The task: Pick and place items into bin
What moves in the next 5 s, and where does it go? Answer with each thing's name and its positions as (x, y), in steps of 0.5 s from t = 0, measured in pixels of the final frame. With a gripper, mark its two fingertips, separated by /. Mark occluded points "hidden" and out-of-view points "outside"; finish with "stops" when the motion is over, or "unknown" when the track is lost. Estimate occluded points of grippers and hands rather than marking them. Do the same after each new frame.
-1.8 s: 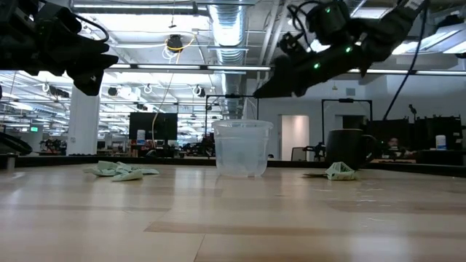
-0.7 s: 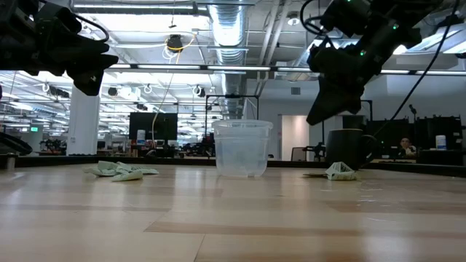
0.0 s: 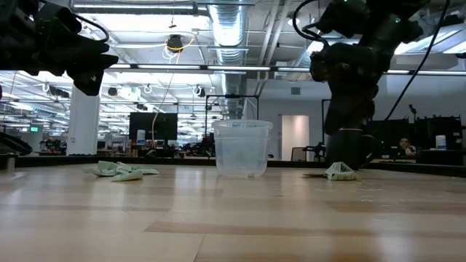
pale green wrapper: (341, 170) (341, 170) (341, 170) (341, 170) (341, 170) (341, 171) (344, 172) (346, 169) (342, 154) (321, 140) (288, 125)
robot's right gripper: (327, 129)/(328, 132) (334, 132)/(336, 136) (335, 131)/(338, 137) (339, 136)/(343, 143) (338, 162)/(344, 166) (341, 173)/(346, 176) (341, 172)/(344, 174) (342, 173)/(344, 174) (337, 161)/(339, 163) (288, 100)/(290, 102) (245, 78)/(247, 79)

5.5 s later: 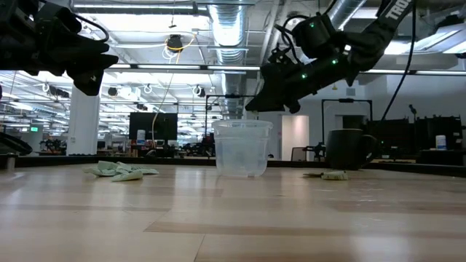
pale green wrapper: (256, 110) (251, 131) (246, 151) stops
robot's right gripper: (246, 108)/(248, 109) (246, 107)/(248, 108) (244, 105)/(249, 107) (258, 106)/(262, 109) (297, 120)/(299, 122) (319, 154)/(319, 157) (326, 174)/(327, 176) (326, 175)/(327, 176) (328, 176)/(328, 177) (329, 176)/(329, 177) (329, 181)/(328, 180)

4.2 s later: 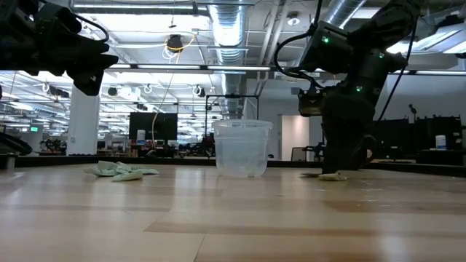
pale green wrapper: (332, 176) (331, 176) (331, 176) (331, 175) (323, 166) (298, 144) (276, 121) (261, 107) (253, 101) (248, 97) (243, 95)
robot's right gripper: (328, 176)/(328, 177) (329, 176)/(328, 177) (330, 182)/(329, 180) (330, 182)/(330, 182) (324, 169)/(324, 169) (288, 141)/(288, 141) (275, 122)/(275, 121) (255, 105)/(255, 105) (245, 97)/(246, 97) (244, 95)/(244, 95) (240, 90)/(242, 90)

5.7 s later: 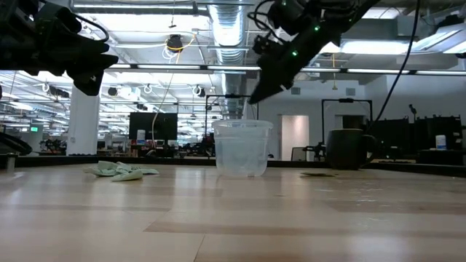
robot's right gripper: (250, 101)/(251, 101) (307, 135)/(306, 135) (312, 137)/(310, 138) (308, 144)/(304, 146) (329, 184)/(322, 183) (321, 170)/(317, 171) (323, 170)/(323, 170) (323, 170)/(323, 170) (325, 169)/(320, 169) (323, 171)/(317, 168) (328, 181)/(323, 179)

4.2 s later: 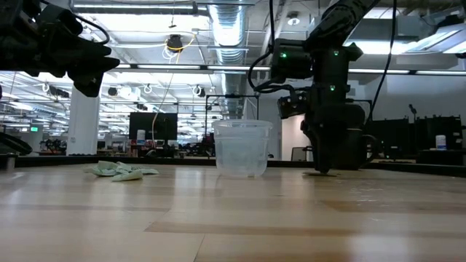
flat green wrapper: (321, 173) (322, 173) (322, 173) (315, 166) (303, 154) (293, 143) (287, 129) (270, 96) (254, 114) (251, 127) (247, 141)
robot's right gripper: (325, 170)/(319, 169) (325, 179)/(319, 176) (328, 181)/(324, 180) (327, 181)/(326, 180) (302, 157)/(302, 157) (288, 146)/(288, 146) (290, 135)/(290, 135) (258, 85)/(258, 85) (245, 108)/(245, 108) stops

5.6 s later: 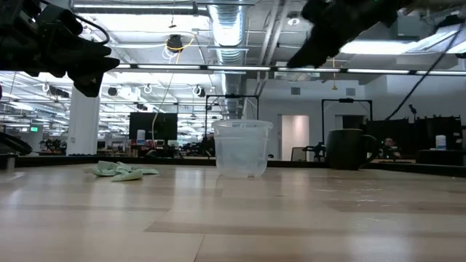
robot's left gripper: (116, 59)/(109, 50) (116, 59)/(109, 50) (116, 59)/(109, 50) (116, 59)/(109, 50) (116, 59)/(109, 50) (116, 59)/(109, 50) (116, 59)/(109, 50) (116, 59)/(109, 50) (116, 59)/(109, 50) (116, 59)/(109, 50) (123, 57)/(119, 50)
robot's right gripper: (289, 66)/(288, 68) (343, 25)/(335, 28) (357, 43)/(349, 46) (361, 63)/(356, 67) (388, 67)/(378, 71) (362, 85)/(357, 88) (383, 72)/(374, 76) stops

